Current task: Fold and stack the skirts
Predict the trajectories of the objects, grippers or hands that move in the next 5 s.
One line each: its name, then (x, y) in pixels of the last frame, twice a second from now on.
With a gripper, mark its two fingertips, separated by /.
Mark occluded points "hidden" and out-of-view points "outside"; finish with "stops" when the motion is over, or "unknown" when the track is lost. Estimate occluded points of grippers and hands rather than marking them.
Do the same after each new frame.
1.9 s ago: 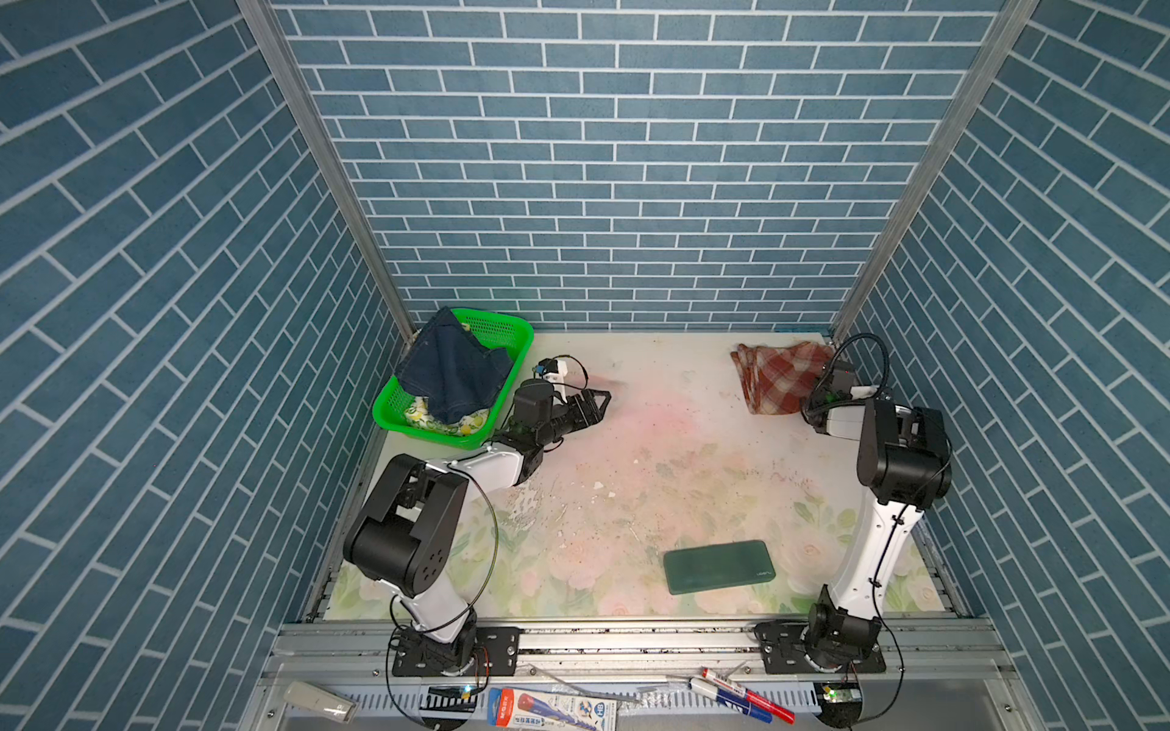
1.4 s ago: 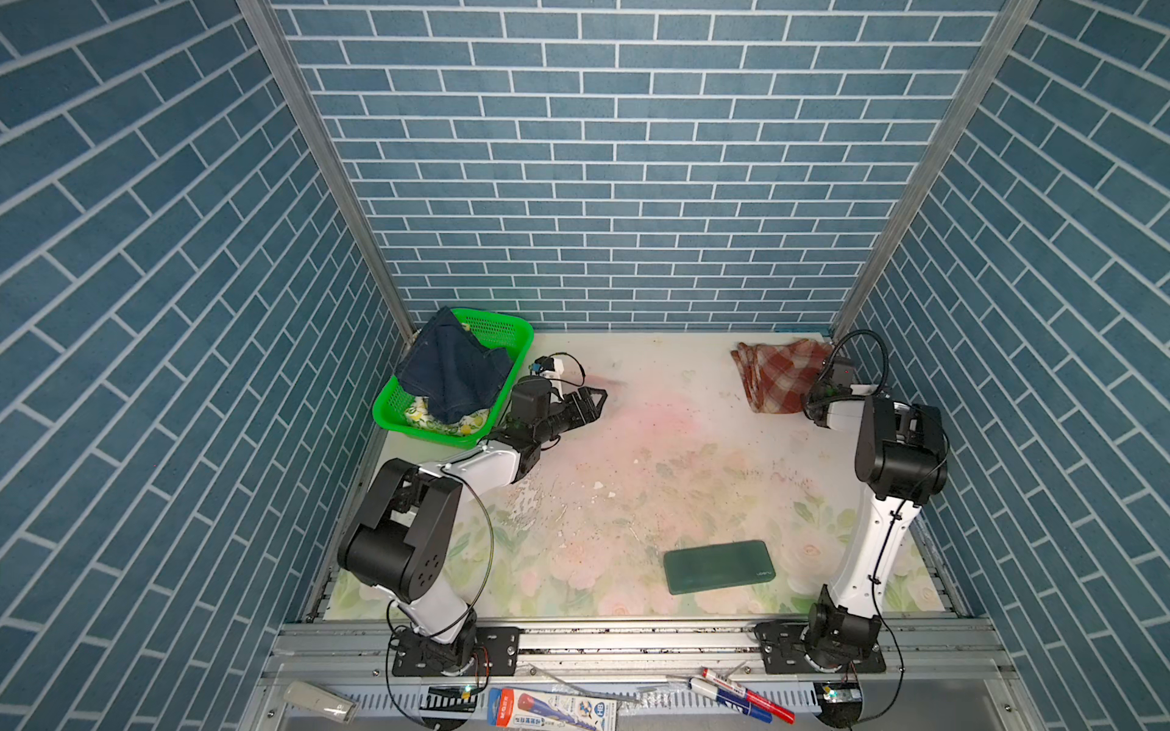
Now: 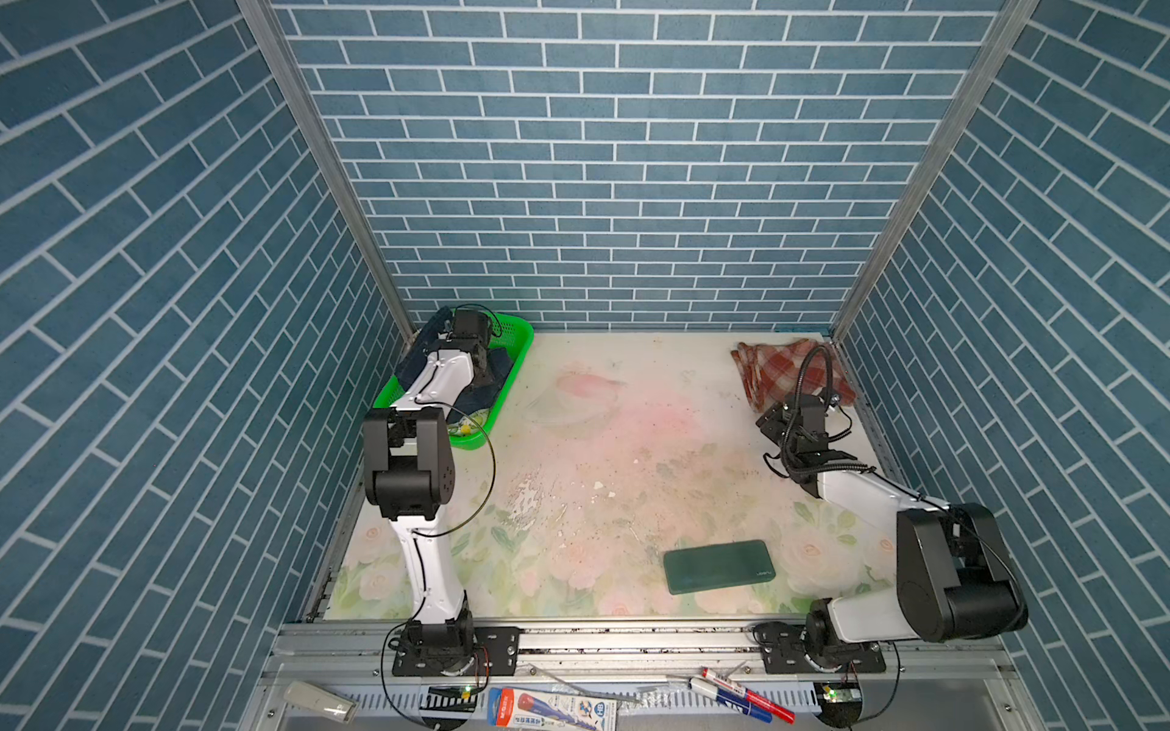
dark blue denim skirt: (452, 367) (453, 365) (455, 292) (574, 352) (631, 389) (648, 410) (652, 418) (648, 418) (644, 428) (640, 440) (639, 447)
robot's left gripper: (441, 387)/(473, 378) (462, 376)/(464, 376) (453, 290)/(455, 289) (564, 303)/(566, 302) (587, 383)/(622, 377) (601, 414)/(640, 429) (691, 428)/(720, 462) (700, 435)/(701, 435) (724, 337)/(725, 337) (601, 329)/(618, 330) (575, 373)/(616, 373)
robot's right gripper: (772, 409)/(798, 430) (766, 400)/(793, 418) (764, 401)/(793, 418) (759, 396)/(791, 412) (773, 397)/(806, 415) (741, 411)/(768, 424) (790, 403)/(809, 426) (805, 396)/(825, 419) (809, 393)/(830, 417) (809, 388)/(833, 410) (738, 400)/(766, 412)

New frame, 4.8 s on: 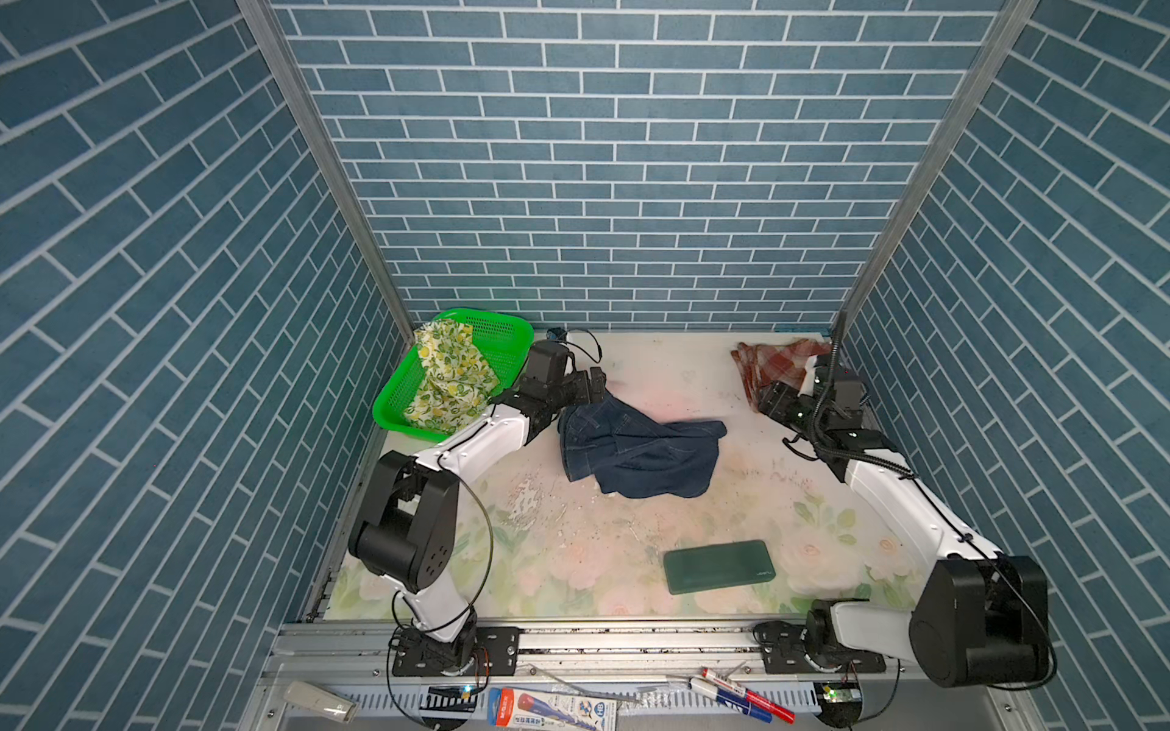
dark blue denim skirt: (638, 448) (639, 446) (640, 446) (641, 447) (646, 438) (642, 435) (627, 442) (622, 444) (631, 411) (634, 361) (652, 317)
robot's left gripper: (567, 380)/(605, 377) (567, 413)/(610, 412) (549, 481)/(586, 464) (583, 464)/(589, 455) (605, 380)/(606, 379) (588, 372)/(589, 371) (543, 450)/(544, 449) (547, 452)/(547, 451) (551, 365)/(552, 364) (538, 292)/(538, 291) (566, 226)/(567, 225)
robot's right gripper: (760, 390)/(788, 405) (731, 405)/(760, 416) (727, 409)/(756, 419) (728, 407)/(759, 416) (721, 414)/(751, 420) (715, 418)/(741, 422) (707, 428)/(731, 438) (696, 431)/(709, 438) (719, 370)/(720, 371) (756, 305)/(757, 305) (783, 238)/(784, 239)

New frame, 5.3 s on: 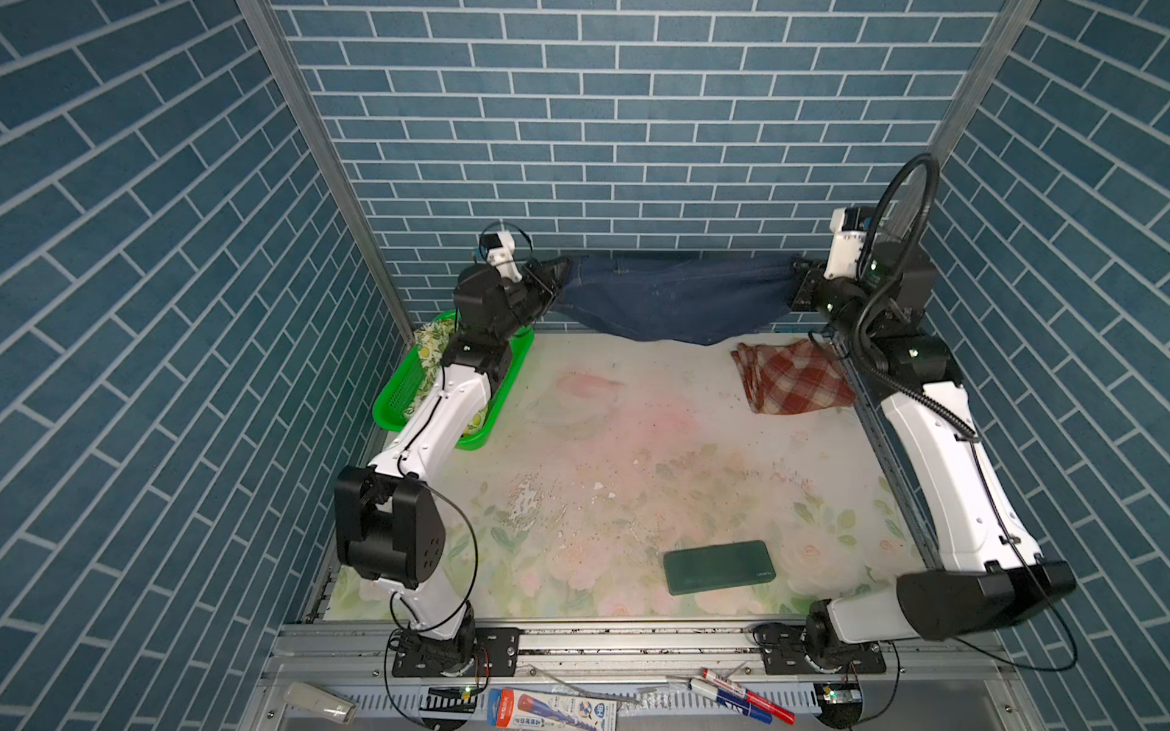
dark blue denim skirt: (676, 296) (656, 418) (656, 418) (653, 422) (653, 422) (655, 421) (652, 423) (638, 439) (633, 453) stops
robot's left gripper: (569, 261)/(569, 260) (580, 455)/(589, 440) (575, 442)/(590, 430) (552, 473)/(567, 467) (554, 491)/(578, 485) (578, 474)/(578, 474) (563, 447)/(563, 447) (544, 494)/(544, 494) (523, 516)/(545, 507) (520, 527)/(542, 520) (529, 530)/(550, 523)
robot's right gripper: (791, 261)/(793, 261) (731, 448)/(749, 449) (730, 445)/(762, 450) (739, 453)/(770, 459) (751, 472)/(778, 482) (753, 484)/(753, 484) (767, 458)/(768, 459) (762, 473)/(780, 479) (752, 484)/(775, 490) (739, 511)/(759, 516) (735, 518)/(751, 522)

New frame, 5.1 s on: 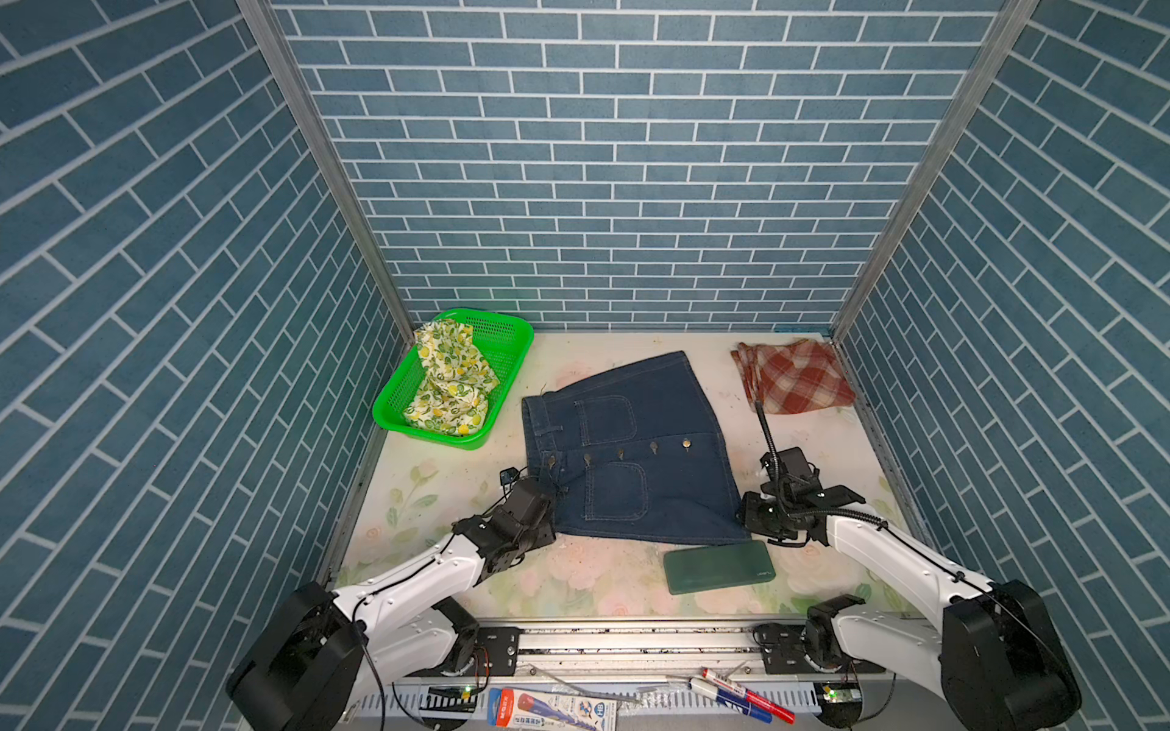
dark blue denim skirt: (633, 453) (633, 453) (634, 453) (635, 448) (636, 439) stops
robot's left gripper: (529, 530)/(550, 523) (543, 526)/(544, 526) (548, 524)/(549, 524) (553, 522)/(554, 522) (563, 523)/(565, 523) (600, 519)/(628, 521) (577, 500)/(611, 506) (591, 482)/(623, 490) (593, 494)/(620, 503) (617, 508)/(628, 511) (613, 516)/(624, 519)
robot's right gripper: (735, 518)/(751, 522) (734, 495)/(755, 500) (713, 445)/(733, 451) (687, 400)/(705, 405) (667, 372)/(671, 374) (660, 334)/(677, 340) (719, 373)/(743, 383) (737, 447)/(762, 460) (731, 468)/(751, 482) (737, 448)/(742, 451) (715, 416)/(716, 416)

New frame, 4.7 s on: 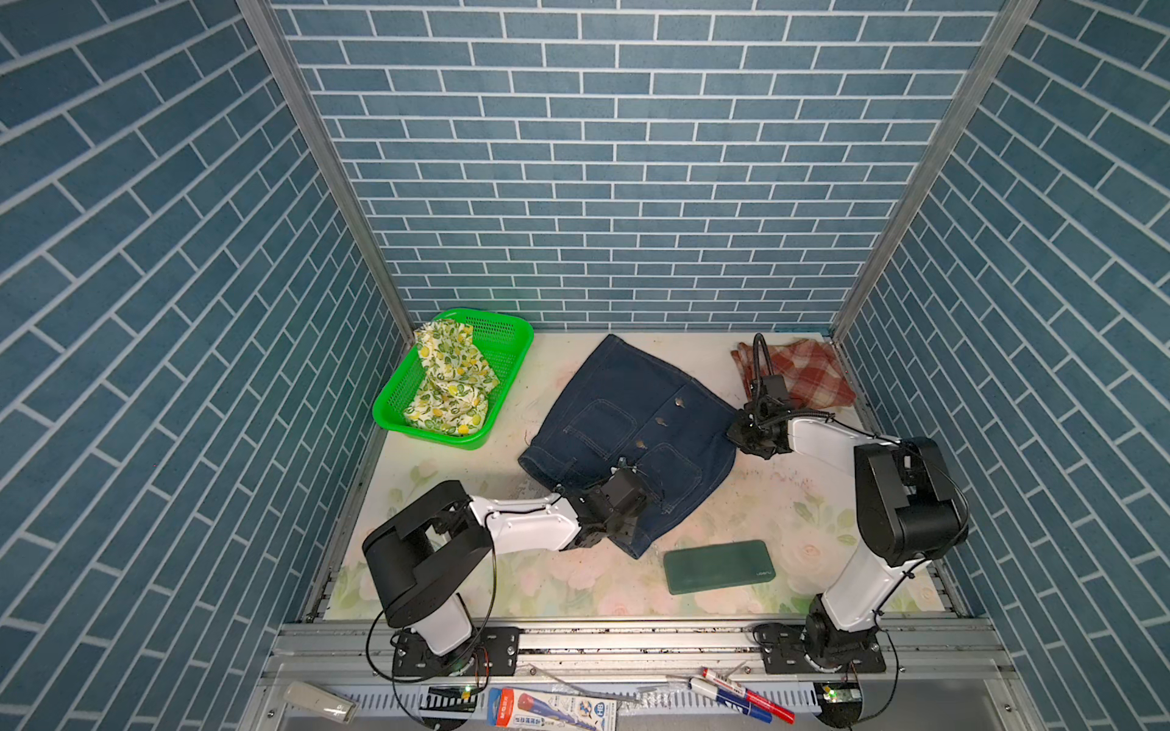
robot's left gripper: (618, 515)/(630, 519) (619, 515)/(629, 518) (629, 506)/(656, 517) (554, 483)/(580, 486) (569, 481)/(569, 481) (598, 496)/(598, 496) (599, 497)/(599, 497) (605, 498)/(605, 498) (623, 512)/(648, 521) (581, 454)/(609, 453) (567, 418)/(591, 409)
robot's right gripper: (732, 438)/(733, 438) (716, 400)/(717, 401) (738, 382)/(739, 382) (742, 367)/(743, 367) (709, 345)/(710, 345) (629, 340)/(630, 340) (581, 344)/(604, 346) (674, 369)/(702, 370) (711, 440)/(743, 440) (715, 454)/(747, 454) (716, 462)/(745, 461)

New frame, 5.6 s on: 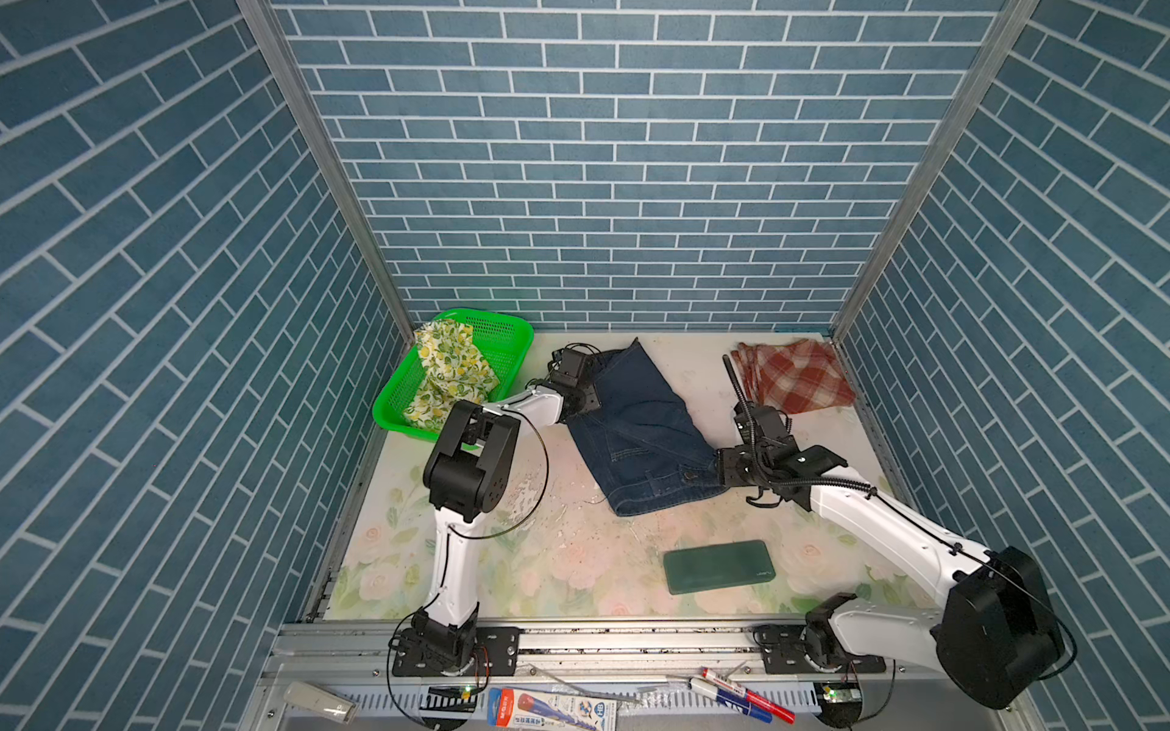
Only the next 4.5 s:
dark blue denim skirt: (640, 431) (640, 431) (640, 431) (658, 413) (665, 406) (658, 408) (645, 411) stops
robot's left gripper: (571, 403)/(592, 396) (581, 400)/(585, 399) (589, 378)/(590, 378) (605, 348)/(606, 347) (606, 330)/(607, 329) (577, 359)/(578, 359) (568, 394)/(569, 394) (568, 380)/(569, 379) (562, 402)/(563, 402) (560, 412)/(566, 409)
robot's right gripper: (715, 465)/(743, 463) (713, 468)/(737, 466) (723, 468)/(724, 468) (764, 416)/(765, 416) (770, 376)/(771, 377) (742, 406)/(743, 406) (727, 451)/(729, 451) (733, 450)/(734, 450) (728, 461)/(729, 461) (720, 479)/(737, 478)

